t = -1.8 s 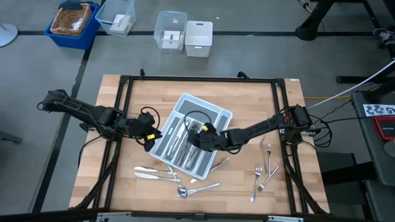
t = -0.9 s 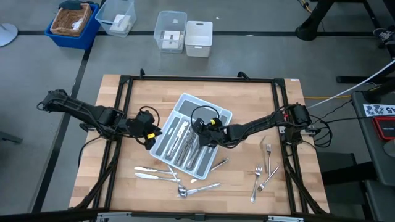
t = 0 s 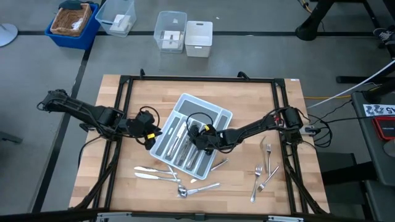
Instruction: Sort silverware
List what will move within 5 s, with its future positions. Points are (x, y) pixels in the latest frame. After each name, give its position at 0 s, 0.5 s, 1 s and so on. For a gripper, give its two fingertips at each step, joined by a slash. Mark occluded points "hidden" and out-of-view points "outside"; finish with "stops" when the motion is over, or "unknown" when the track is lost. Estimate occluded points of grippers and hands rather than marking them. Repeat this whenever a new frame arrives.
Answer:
robot's left gripper: (161, 130)/(162, 133) (159, 131)/(160, 133) (161, 143)/(162, 147) (179, 173)/(177, 177) (182, 186)/(180, 189) (180, 183)/(178, 186) (179, 183)/(179, 184) (180, 184)/(180, 184) (182, 185)/(182, 185) (185, 187)/(185, 188) (191, 184)/(191, 185)
robot's right gripper: (190, 138)/(190, 139) (189, 142)/(190, 142) (188, 138)/(189, 139) (191, 123)/(191, 122) (197, 132)/(197, 132) (204, 138)/(204, 137) (205, 138)/(205, 138) (205, 138)/(205, 138) (205, 138)/(205, 138) (205, 138)/(205, 138) (208, 136)/(208, 136)

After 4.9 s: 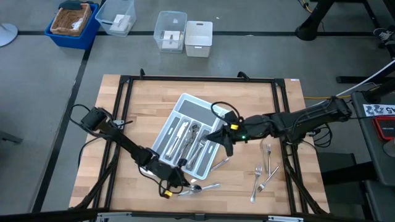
silver spoon: (184, 181) (181, 160) (178, 139) (183, 142) (187, 144) stops
robot's left gripper: (190, 186)/(189, 187) (197, 163)/(197, 164) (190, 139)/(191, 139) (189, 140)/(189, 140) (190, 141)/(191, 141) (190, 140)/(190, 140) (191, 140)/(191, 140) (190, 140)/(193, 142) (188, 135)/(190, 137) (184, 129)/(186, 131) (183, 128)/(185, 131)
robot's right gripper: (206, 137)/(206, 137) (218, 131)/(218, 130) (230, 130)/(230, 129) (232, 129)/(232, 129) (232, 128)/(233, 128) (232, 128)/(233, 128) (245, 135)/(246, 135) (252, 142)/(252, 141) (253, 159)/(254, 159) (255, 181)/(255, 181) (255, 180)/(256, 180)

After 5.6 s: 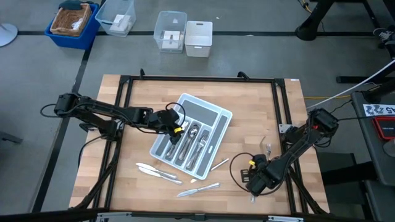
silver fork: (256, 183) (256, 183) (257, 183) (245, 186) (220, 172) (205, 149) (201, 145) (199, 148) stops
robot's right gripper: (255, 177)/(260, 176) (254, 178)/(259, 177) (255, 179)/(256, 179) (247, 181)/(247, 181) (217, 168)/(217, 168) (204, 138)/(204, 138) (198, 140)/(198, 140) (199, 142)/(200, 143) (200, 145)/(202, 145) (207, 147)/(208, 147) (245, 145)/(248, 144)

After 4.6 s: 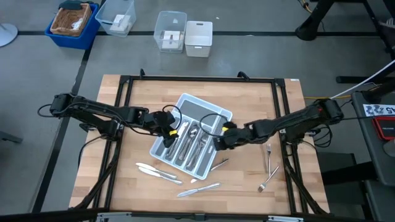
silver fork: (264, 154) (264, 154) (264, 154) (264, 154) (260, 153) (244, 150) (214, 145) (199, 145) (197, 148) stops
robot's right gripper: (215, 146)/(217, 145) (255, 144)/(257, 143) (264, 148)/(267, 147) (262, 150)/(265, 149) (261, 147)/(264, 147) (248, 151)/(249, 150) (211, 135)/(211, 135) (198, 135)/(198, 135) (199, 137)/(199, 137) stops

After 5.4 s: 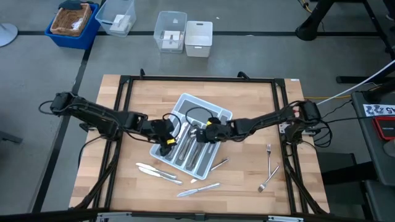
silver table knife: (159, 175) (159, 175) (159, 175) (159, 175) (159, 175) (160, 176) (163, 176) (165, 176) (167, 169) (173, 151) (176, 145)
robot's left gripper: (176, 140)/(177, 144) (169, 159)/(169, 163) (163, 175)/(162, 179) (165, 174)/(164, 179) (165, 173)/(164, 177) (164, 176)/(163, 177) (164, 178)/(164, 179) (167, 181)/(166, 182) (169, 170)/(168, 171) (177, 154)/(175, 154) (178, 148)/(177, 148)
robot's right gripper: (199, 138)/(201, 138) (201, 136)/(203, 136) (196, 141)/(197, 140) (196, 141)/(197, 140) (196, 141)/(197, 140) (196, 141)/(197, 140) (196, 141)/(197, 141) (196, 144)/(198, 143) stops

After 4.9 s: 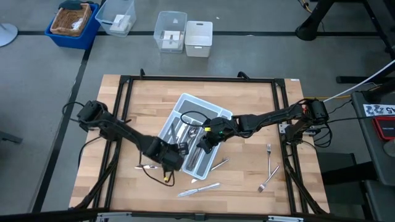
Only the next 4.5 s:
robot's left gripper: (178, 149)/(177, 150) (180, 141)/(179, 141) (180, 143)/(179, 143) (175, 141)/(173, 141) (182, 140)/(179, 140) (180, 137)/(178, 139) (170, 161)/(170, 164) (160, 167)/(160, 171) (160, 166)/(160, 170) (159, 169)/(158, 171)
robot's right gripper: (197, 146)/(198, 145) (197, 146)/(198, 145) (197, 146)/(198, 145) (197, 146)/(198, 145) (197, 146)/(198, 145) (199, 152)/(199, 150) (205, 159)/(205, 157) (227, 141)/(228, 139) (240, 136)/(241, 134) (240, 134)/(241, 132)

